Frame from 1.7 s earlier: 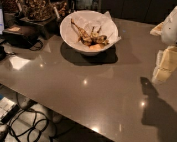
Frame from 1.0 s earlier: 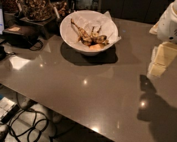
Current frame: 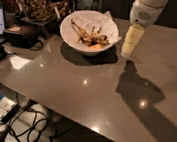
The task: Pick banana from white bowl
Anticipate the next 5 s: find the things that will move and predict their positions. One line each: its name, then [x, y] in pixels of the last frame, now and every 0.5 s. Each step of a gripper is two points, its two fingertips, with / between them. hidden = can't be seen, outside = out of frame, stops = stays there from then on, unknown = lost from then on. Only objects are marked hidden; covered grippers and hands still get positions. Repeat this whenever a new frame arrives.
robot gripper with yellow fingers: [125, 56]/[133, 25] [114, 47]/[123, 20] [110, 42]/[118, 18] [104, 40]/[113, 18] [101, 39]/[110, 19] [98, 38]/[107, 21] [97, 36]/[105, 22] [95, 36]/[103, 25] [94, 37]/[101, 28] [93, 37]/[100, 30] [91, 38]/[98, 31]

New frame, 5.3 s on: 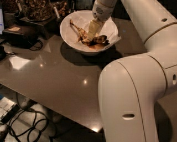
robot gripper with yellow fingers: [89, 40]/[96, 33] [89, 40]/[96, 33] [89, 41]/[96, 34] [89, 41]/[96, 34] [89, 41]/[96, 34] [89, 41]/[96, 34] [89, 41]/[96, 34] [89, 41]/[96, 33] [89, 41]/[97, 32] [87, 41]/[100, 29] [85, 39]/[102, 26]

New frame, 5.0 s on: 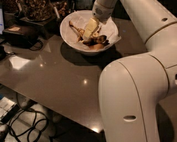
robot gripper with yellow fingers: [85, 39]/[102, 26] [87, 38]/[103, 25] [88, 39]/[103, 26] [89, 40]/[102, 28] [90, 40]/[102, 28] [93, 39]/[104, 29] [93, 40]/[105, 30] [94, 41]/[104, 33] [94, 42]/[102, 34] [94, 42]/[101, 36] [94, 43]/[99, 37]

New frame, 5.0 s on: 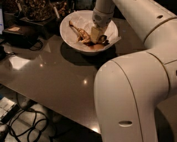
dark-spotted curved banana: [98, 38] [98, 37] [98, 37] [97, 33] [96, 31] [96, 29] [95, 27] [95, 28] [95, 31] [95, 35] [95, 39]
robot gripper with yellow fingers: [94, 43]/[99, 37] [94, 42]/[99, 36] [94, 41]/[98, 35] [94, 38]/[98, 32] [93, 35]/[97, 30] [93, 33]/[97, 28] [92, 31]/[97, 26] [93, 32]/[97, 27] [92, 35]/[97, 29] [91, 39]/[96, 33] [90, 44]/[96, 37]

